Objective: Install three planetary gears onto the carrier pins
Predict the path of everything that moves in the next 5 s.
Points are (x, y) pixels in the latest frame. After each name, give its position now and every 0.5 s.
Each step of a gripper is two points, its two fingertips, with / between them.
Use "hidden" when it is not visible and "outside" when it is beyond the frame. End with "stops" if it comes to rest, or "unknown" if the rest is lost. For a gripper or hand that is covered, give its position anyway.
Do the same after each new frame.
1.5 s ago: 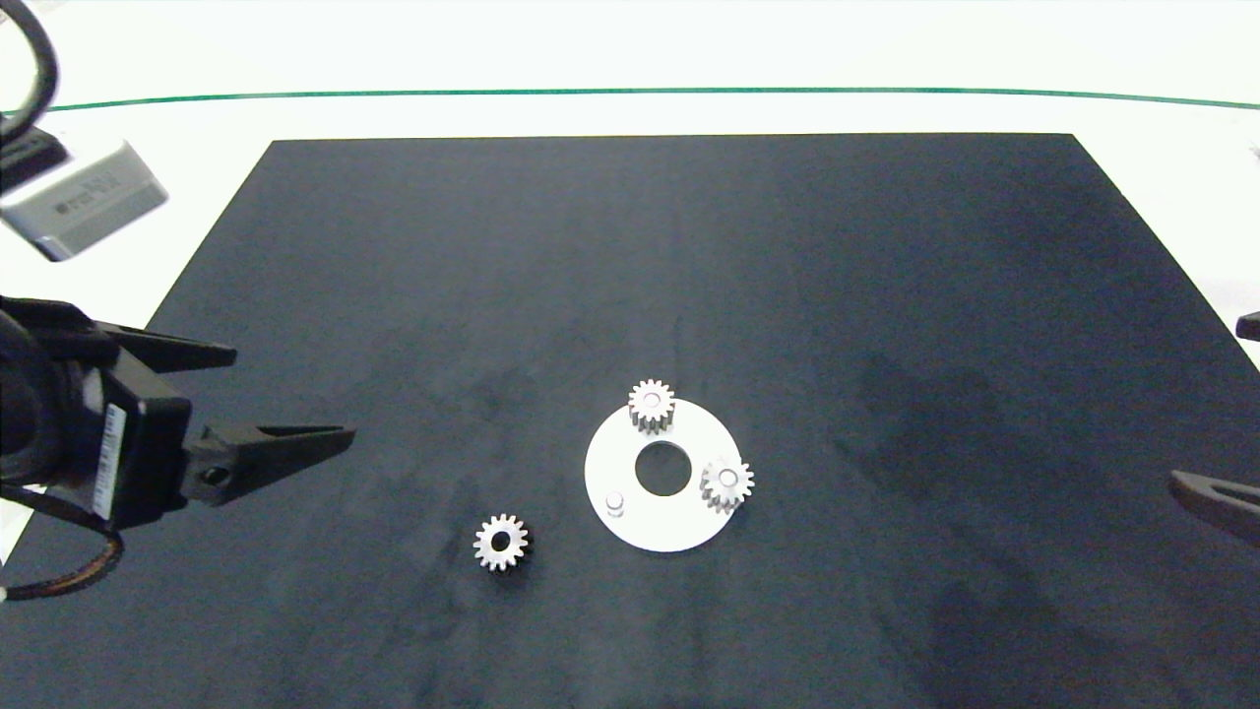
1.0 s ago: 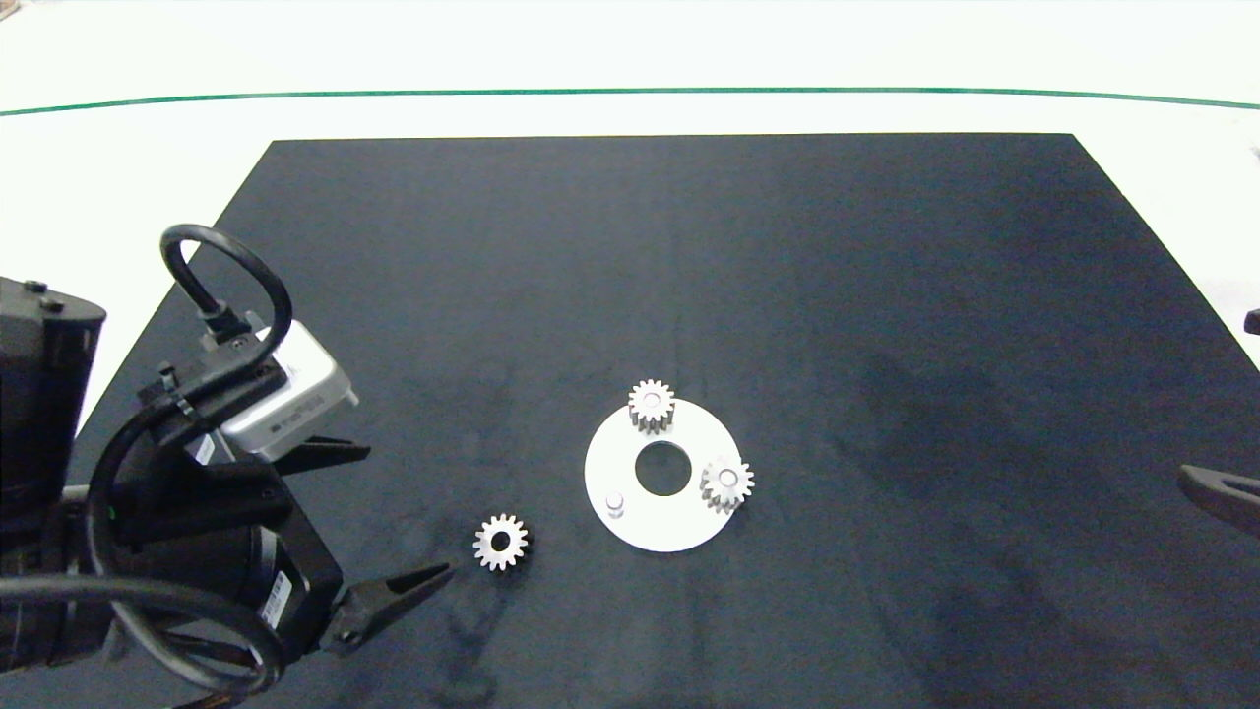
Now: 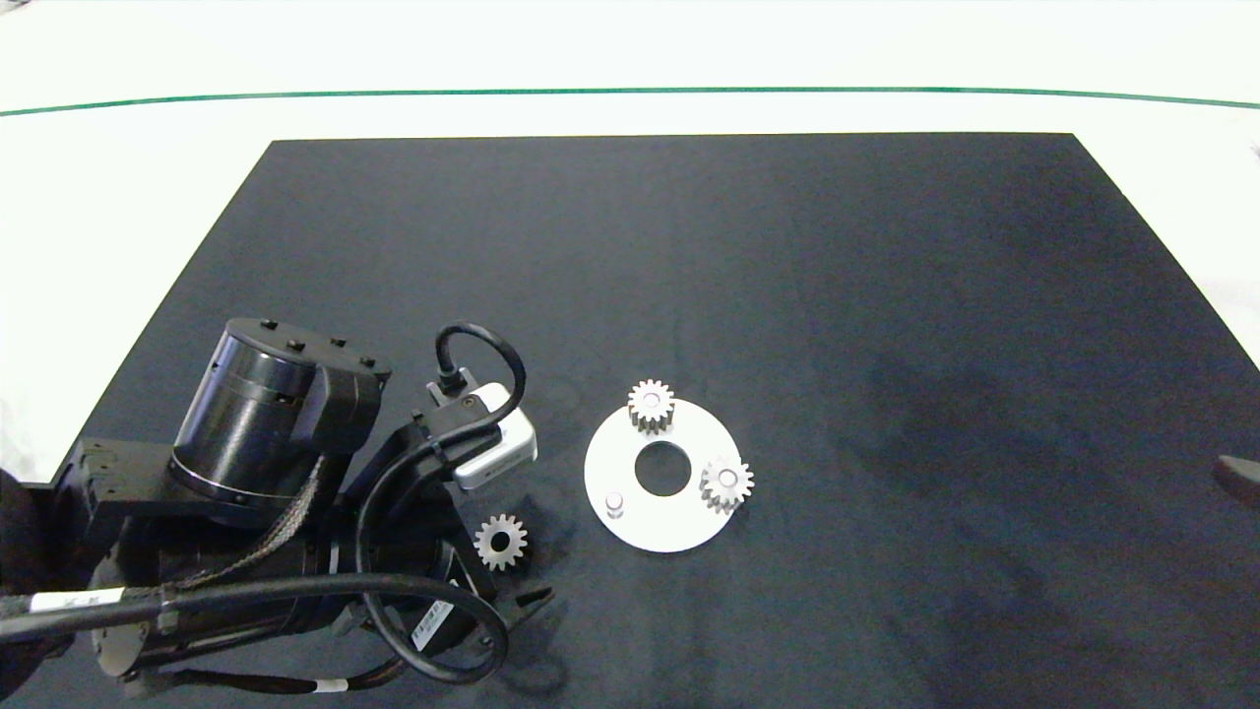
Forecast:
small silver gear: (502, 544) (502, 544) (502, 544) (502, 544) (502, 544) (502, 544) (502, 544) (504, 544) (503, 537) (513, 519) (564, 472)
robot's left gripper: (479, 474)/(544, 584) (477, 483)/(540, 590) (477, 486)/(541, 589) (474, 496)/(537, 599) (485, 499)/(541, 589) (490, 511)/(535, 585) (493, 517)/(528, 576) (493, 521)/(519, 563) (495, 536)/(512, 563) (515, 510)/(526, 527) (564, 460)/(575, 477)
robot's right gripper: (1225, 445)/outside (1242, 438)/outside (1242, 438)/outside (1238, 442)/outside (1237, 444)/outside (1239, 444)/outside (1231, 449)/outside (1241, 448)/outside (1249, 443)/outside (1258, 442)/outside (1258, 449)/outside

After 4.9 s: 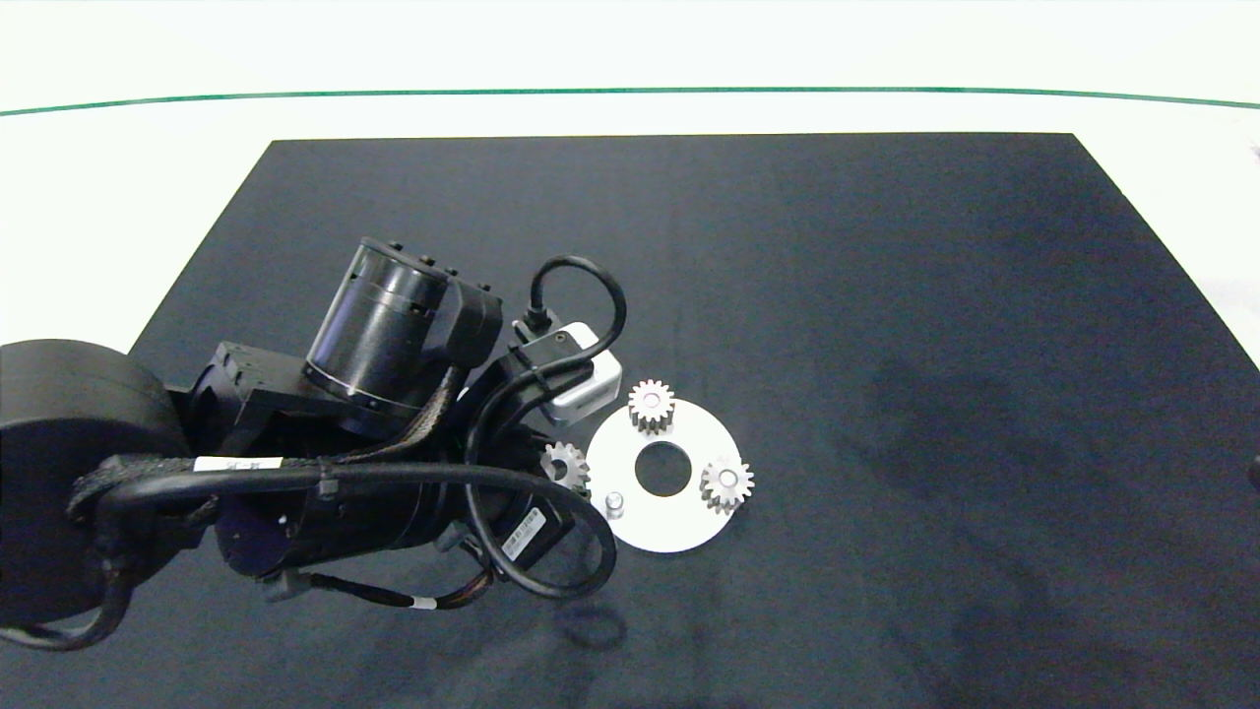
small silver gear: (561, 471) (579, 478) (598, 486) (612, 494) (612, 504) stops
robot's left gripper: (559, 461)/(571, 478) (577, 472)/(588, 490) (596, 482)/(607, 501) (611, 472)/(622, 490) (607, 483)/(618, 502) (604, 487)/(614, 505) (605, 485)/(615, 503) (594, 479)/(603, 496) (596, 483)/(606, 501) (581, 448)/(641, 557) (580, 445)/(642, 554)
robot's right gripper: outside (1251, 465)/outside outside outside outside outside outside outside outside outside outside

